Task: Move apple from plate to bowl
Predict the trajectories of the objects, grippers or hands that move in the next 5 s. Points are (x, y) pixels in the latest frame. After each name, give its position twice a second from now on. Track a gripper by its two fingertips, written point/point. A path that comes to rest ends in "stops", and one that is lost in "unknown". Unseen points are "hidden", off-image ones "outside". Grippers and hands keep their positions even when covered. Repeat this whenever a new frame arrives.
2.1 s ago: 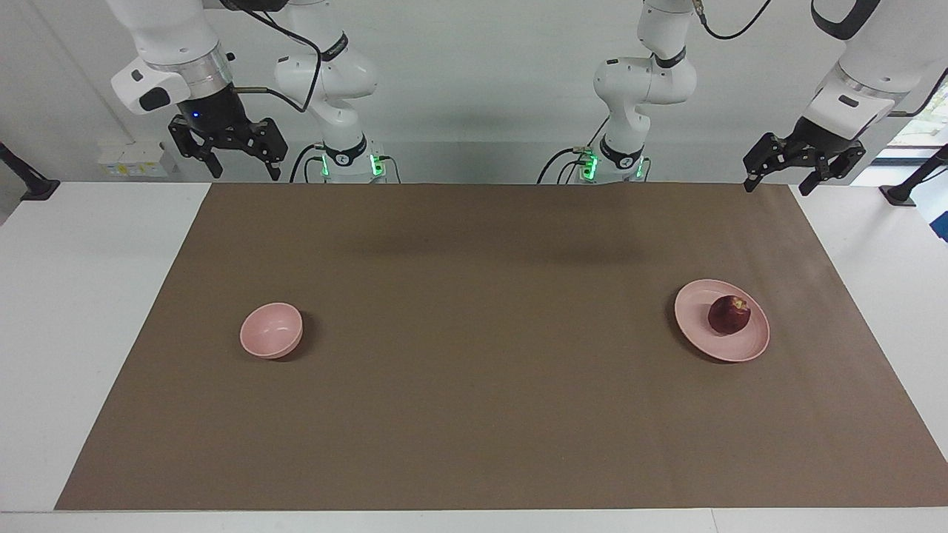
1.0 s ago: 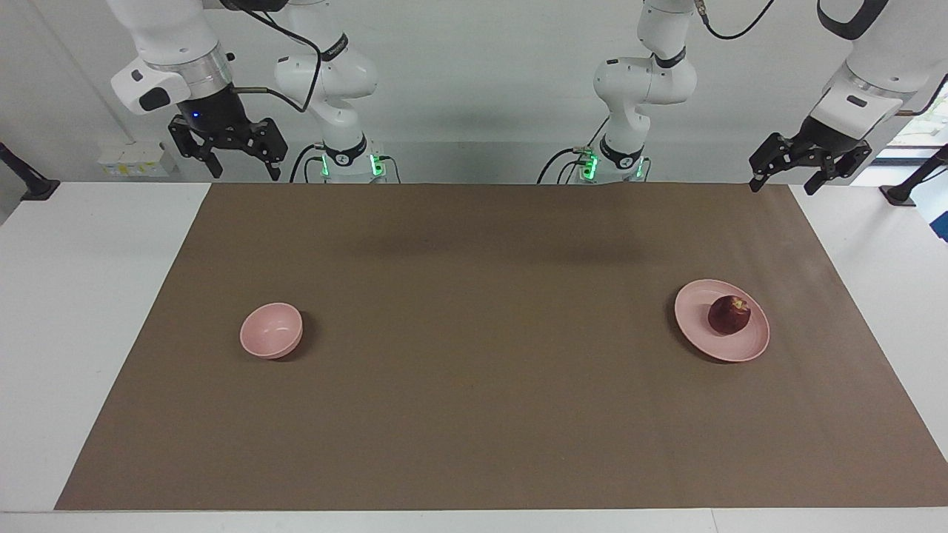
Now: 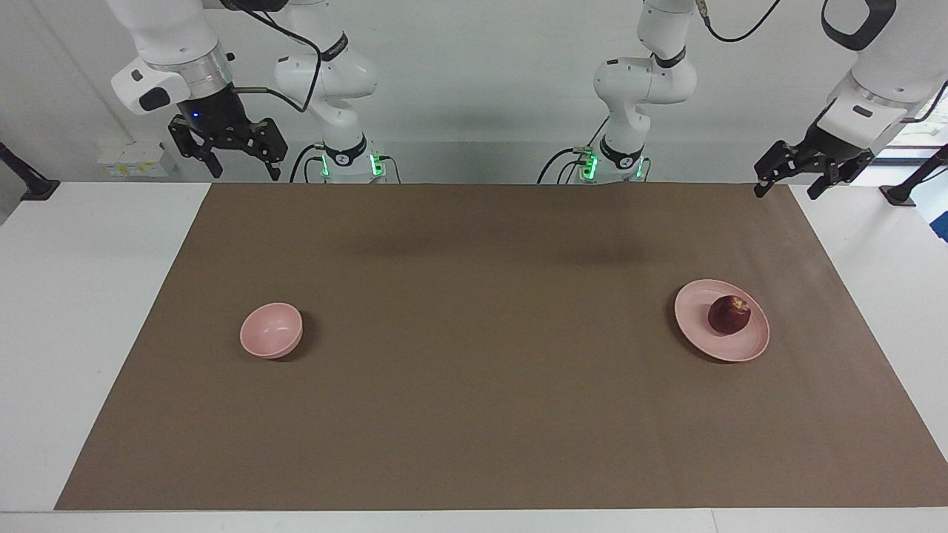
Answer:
red apple: (729, 314) (729, 314) (729, 314) (729, 314) (729, 310) (742, 304) (726, 308) (698, 315) (672, 312) (631, 298) (604, 284)
robot's left gripper: (756, 207)/(805, 208) (753, 244)/(799, 243) (740, 271)/(784, 269) (715, 312)/(756, 310) (713, 319)/(745, 317) (721, 309)/(752, 304) (723, 318)/(750, 307) (688, 326)/(708, 313) (674, 328)/(683, 313) (630, 311)/(631, 290) (568, 256)/(573, 234)
robot's right gripper: (221, 174)/(274, 176) (221, 174)/(274, 176) (221, 174)/(274, 176) (221, 174)/(274, 176) (221, 174)/(274, 176) (221, 174)/(274, 176) (221, 174)/(274, 176) (224, 171)/(278, 173) (254, 182)/(307, 176) (331, 219)/(376, 205) (387, 213)/(421, 191)

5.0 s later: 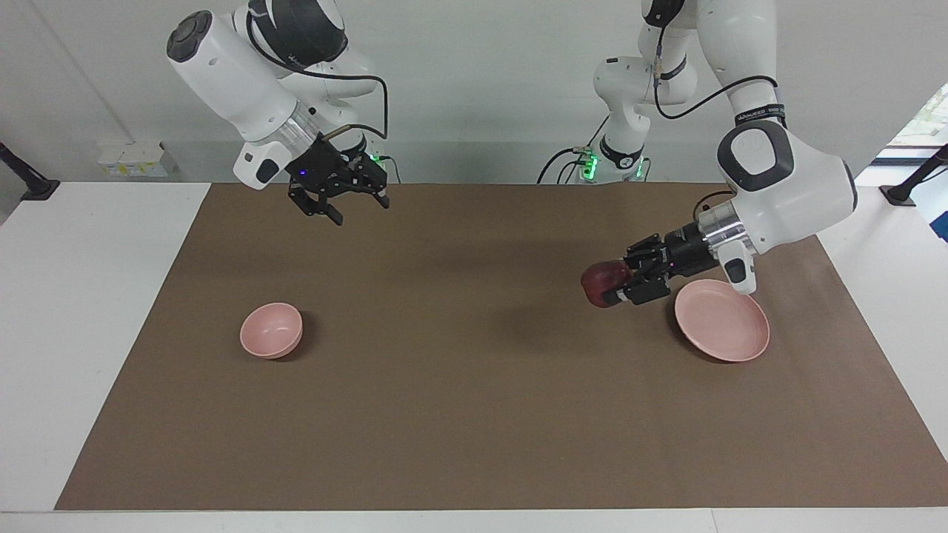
red apple: (604, 284) (528, 212) (466, 192) (445, 173) (441, 170) (440, 170) (438, 170) (433, 172) (399, 184) (326, 219) (277, 262)
robot's left gripper: (568, 257)/(573, 234) (515, 222)/(522, 199) (462, 207)/(469, 184) (438, 184)/(448, 162) (433, 176)/(444, 155) (433, 179)/(443, 158) (431, 178)/(442, 157) (431, 179)/(442, 157) (451, 202)/(467, 177) (515, 251)/(534, 227) (624, 294)/(636, 264)
robot's right gripper: (387, 213)/(421, 191) (431, 197)/(457, 176) (441, 188)/(466, 165) (439, 189)/(463, 168) (435, 190)/(459, 169) (435, 180)/(459, 159) (435, 181)/(457, 161) (435, 181)/(456, 162) (374, 199)/(396, 185) (299, 234)/(333, 229) (234, 289)/(277, 286)

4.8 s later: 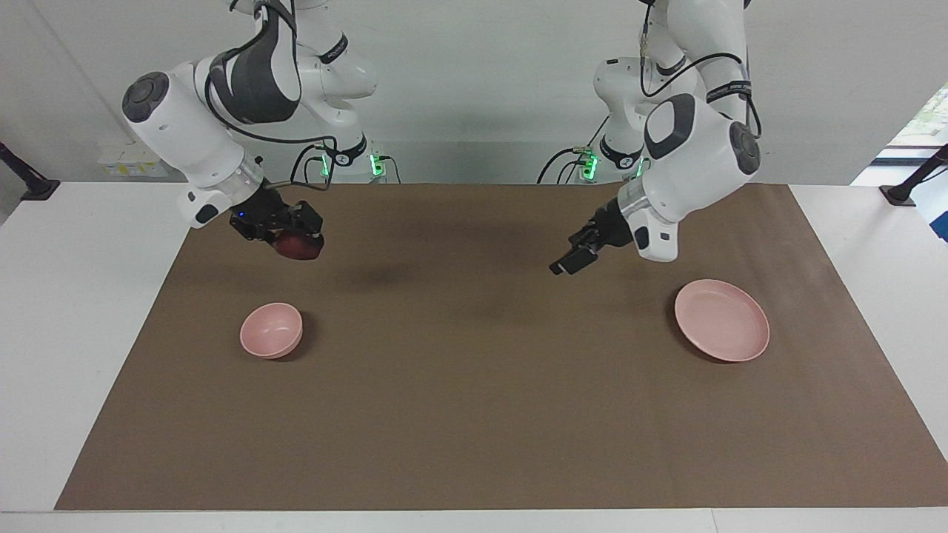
red apple: (298, 238) (252, 292) (257, 306) (263, 314) (265, 318) (266, 327) (270, 334) stops
robot's left gripper: (577, 279)/(591, 252) (652, 298)/(670, 273) (693, 292)/(728, 284) (710, 284)/(760, 289) (732, 243)/(791, 252) (749, 243)/(808, 250) (750, 243)/(808, 250) (720, 240)/(776, 245) (726, 232)/(778, 236) stops
robot's right gripper: (255, 267)/(296, 264) (228, 304)/(272, 300) (235, 315)/(277, 310) (243, 321)/(284, 317) (246, 323)/(287, 321) (246, 323)/(289, 321) (241, 312)/(289, 310) (235, 240)/(287, 240) (213, 170)/(269, 172) stops

